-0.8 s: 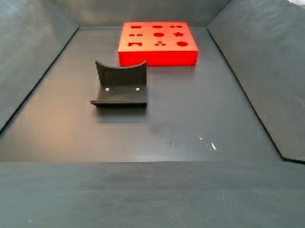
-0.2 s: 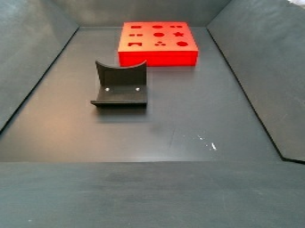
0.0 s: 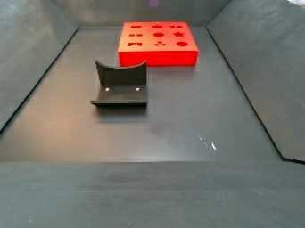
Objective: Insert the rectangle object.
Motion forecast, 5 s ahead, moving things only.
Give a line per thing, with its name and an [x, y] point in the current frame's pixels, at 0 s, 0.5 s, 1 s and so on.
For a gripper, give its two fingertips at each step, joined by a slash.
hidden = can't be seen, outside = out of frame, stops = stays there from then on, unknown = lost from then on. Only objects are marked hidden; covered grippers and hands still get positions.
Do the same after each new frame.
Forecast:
purple rectangular peg: [153, 1] [148, 4] [148, 6] [145, 7] [140, 7] [135, 7] [134, 8] [135, 9] [135, 11] [136, 13] [135, 19]
robot gripper: outside outside outside outside outside [135, 1]/[135, 0] [133, 1]/[134, 0] [134, 4]/[135, 1] [134, 6]/[135, 3] [136, 8]/[136, 5] [135, 15]/[136, 12]

